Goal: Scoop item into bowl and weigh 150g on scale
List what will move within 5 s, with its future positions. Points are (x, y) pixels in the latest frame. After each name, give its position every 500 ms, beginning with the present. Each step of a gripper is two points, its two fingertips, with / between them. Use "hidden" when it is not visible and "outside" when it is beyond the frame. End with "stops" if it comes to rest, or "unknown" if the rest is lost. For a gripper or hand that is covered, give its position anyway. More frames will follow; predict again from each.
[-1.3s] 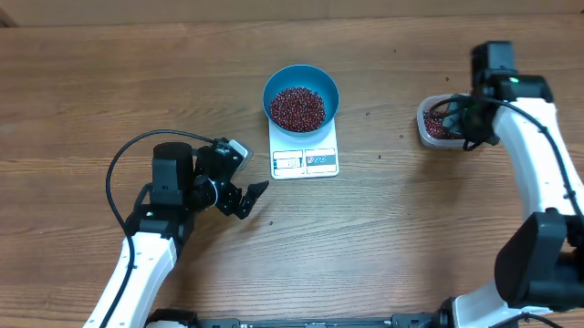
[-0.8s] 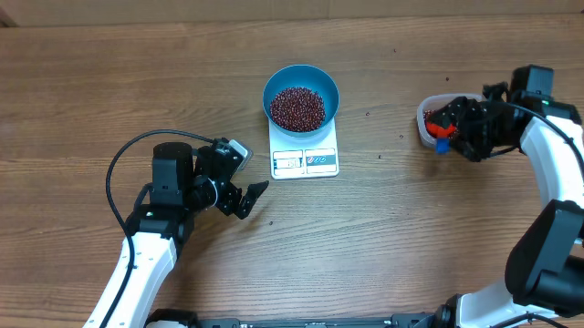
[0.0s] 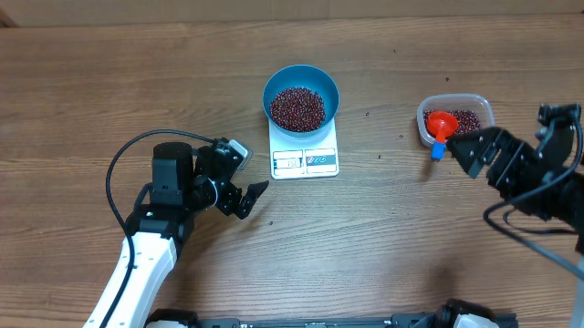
robot's left gripper: (233, 157)/(266, 185) (234, 157)/(266, 185) (234, 157)/(266, 185) (234, 157)/(266, 184) (234, 157)/(266, 184) (232, 157)/(265, 184) (212, 157)/(250, 183) (180, 173)/(227, 192) (177, 186)/(224, 201) stops
robot's right gripper: (451, 146)/(488, 170) (454, 129)/(501, 141) (435, 169)/(481, 173) (435, 179)/(480, 184) stops

